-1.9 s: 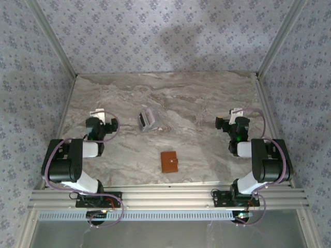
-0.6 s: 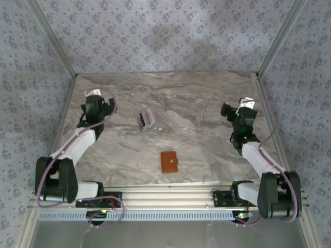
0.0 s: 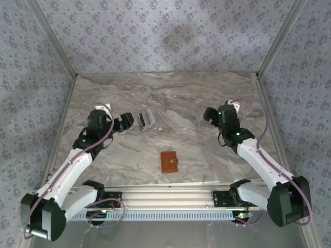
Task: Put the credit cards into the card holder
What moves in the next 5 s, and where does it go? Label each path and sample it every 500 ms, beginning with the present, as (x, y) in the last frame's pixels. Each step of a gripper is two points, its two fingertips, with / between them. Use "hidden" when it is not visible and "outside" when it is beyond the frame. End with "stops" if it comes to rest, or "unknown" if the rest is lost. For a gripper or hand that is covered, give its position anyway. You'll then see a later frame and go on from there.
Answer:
brown leather card holder: (169, 162) (169, 162) (169, 162) (166, 160) (163, 154) (163, 152) (165, 154) (167, 156) stops
robot's left gripper: (117, 120)/(130, 115) (150, 144)/(152, 144) (162, 148)/(163, 148) (164, 149)/(164, 149) (157, 133)/(158, 133) (157, 142)/(158, 142) (160, 142)/(160, 142) (163, 146)/(163, 146) stops
robot's right gripper: (210, 111)/(227, 118) (185, 139)/(189, 139) (173, 155)/(177, 154) (170, 158)/(174, 157) (165, 145)/(168, 145) (169, 148)/(175, 147) (172, 150)/(178, 148) (170, 153)/(173, 152) (167, 154)/(172, 152) (167, 153)/(170, 152) (171, 149)/(172, 149)

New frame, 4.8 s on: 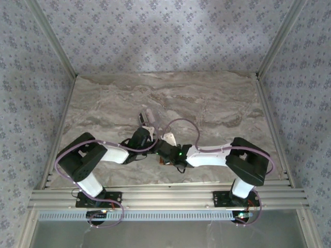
robot's left gripper: (164, 145)/(164, 145) (165, 145)/(165, 145) (165, 145)/(165, 145) (165, 145)/(165, 145) (165, 145)/(165, 145) (166, 144)/(166, 144) (166, 144)/(166, 144) (166, 144)/(166, 144) (165, 142)/(165, 142) (162, 143)/(162, 143) (157, 151)/(159, 151)
robot's right gripper: (169, 151)/(169, 151) (181, 149)/(181, 149) (191, 150)/(197, 149) (171, 151)/(176, 150) (174, 150)/(181, 150) (174, 150)/(179, 150) (175, 151)/(179, 150) (175, 149)/(178, 149) (172, 151)/(176, 151) (172, 147)/(175, 147) (170, 147)/(175, 147)

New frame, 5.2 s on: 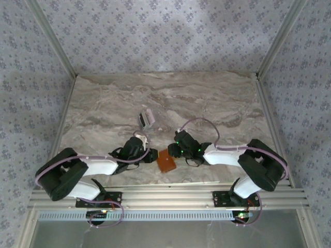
brown leather card holder: (166, 161) (164, 162) (164, 162) (167, 162) (169, 161) (171, 159) (173, 158) (174, 157) (175, 156) stops
robot's left gripper: (156, 154)/(158, 154) (151, 159)/(155, 159) (154, 164)/(157, 164) (155, 163)/(158, 163) (158, 161)/(161, 161) (161, 159)/(164, 159) (165, 156)/(167, 156) (168, 154)/(170, 154) (169, 153)/(171, 153) (170, 149)/(172, 149) (170, 149)/(172, 149)
robot's right gripper: (170, 149)/(176, 149) (170, 150)/(176, 150) (167, 152)/(175, 150) (170, 157)/(179, 155) (168, 156)/(175, 155) (173, 156)/(179, 155) (176, 154)/(182, 153) (177, 154)/(183, 153) (177, 154)/(183, 154) (175, 157)/(183, 157) (173, 157)/(182, 156)

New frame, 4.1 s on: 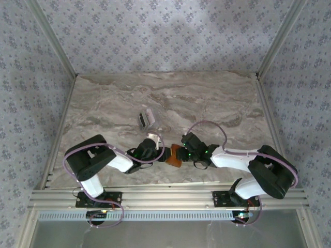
brown leather card holder: (175, 156) (177, 155) (178, 155) (179, 154) (179, 153) (178, 151) (179, 151) (180, 150) (181, 150) stops
robot's left gripper: (169, 152)/(171, 152) (170, 149)/(172, 149) (170, 149)/(172, 149) (173, 153)/(174, 153) (171, 153)/(173, 153) (167, 154)/(169, 154) (154, 160)/(157, 160) (153, 158)/(156, 158) (163, 150)/(163, 150) (169, 149)/(169, 149) (170, 148)/(170, 148)
robot's right gripper: (176, 154)/(183, 154) (175, 158)/(183, 157) (173, 156)/(182, 155) (169, 148)/(176, 147) (168, 148)/(173, 147) (167, 148)/(169, 147) (168, 153)/(174, 152) (169, 150)/(176, 150) (172, 149)/(175, 149) (173, 149)/(175, 150) (174, 149)/(178, 149)

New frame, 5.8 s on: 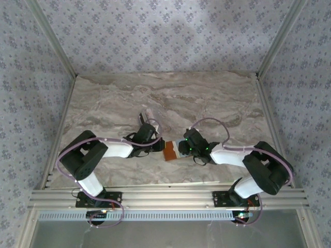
brown leather card holder: (178, 149) (171, 149) (172, 151) (174, 153) (172, 153) (172, 153) (171, 153) (171, 153) (173, 153) stops
robot's left gripper: (164, 145)/(164, 145) (157, 143)/(158, 143) (157, 144)/(158, 144) (161, 144)/(163, 144) (162, 152)/(163, 152) (160, 152)/(162, 152) (159, 150)/(160, 150) (160, 149)/(162, 149) (162, 148)/(163, 148) stops
robot's right gripper: (181, 147)/(185, 147) (171, 148)/(174, 148) (172, 152)/(176, 152) (173, 152)/(178, 152) (172, 150)/(179, 149) (171, 147)/(180, 146) (172, 148)/(179, 146) (173, 147)/(174, 147) (172, 149)/(173, 149) (168, 154)/(175, 153) (165, 159)/(175, 158)

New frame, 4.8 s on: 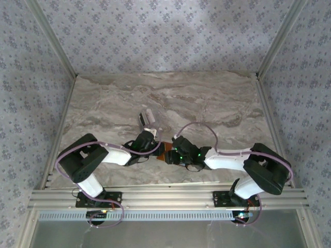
brown leather card holder: (174, 154) (174, 155) (173, 153) (171, 152) (168, 152) (158, 155) (156, 156) (157, 155) (158, 154) (156, 153) (155, 152)
robot's left gripper: (163, 147)/(164, 147) (163, 147)/(164, 147) (162, 148)/(163, 148) (161, 149)/(162, 149) (157, 150)/(160, 150) (146, 154)/(153, 153) (142, 155)/(149, 155) (146, 157)/(148, 157) (147, 154)/(151, 154) (144, 152)/(147, 152) (145, 148)/(147, 148)
robot's right gripper: (166, 157)/(175, 156) (165, 161)/(176, 159) (164, 155)/(174, 154) (161, 153)/(172, 152) (157, 150)/(167, 150) (152, 152)/(162, 151) (152, 153)/(162, 153) (155, 154)/(163, 153) (152, 155)/(160, 154) (150, 154)/(158, 153) (149, 154)/(157, 153)

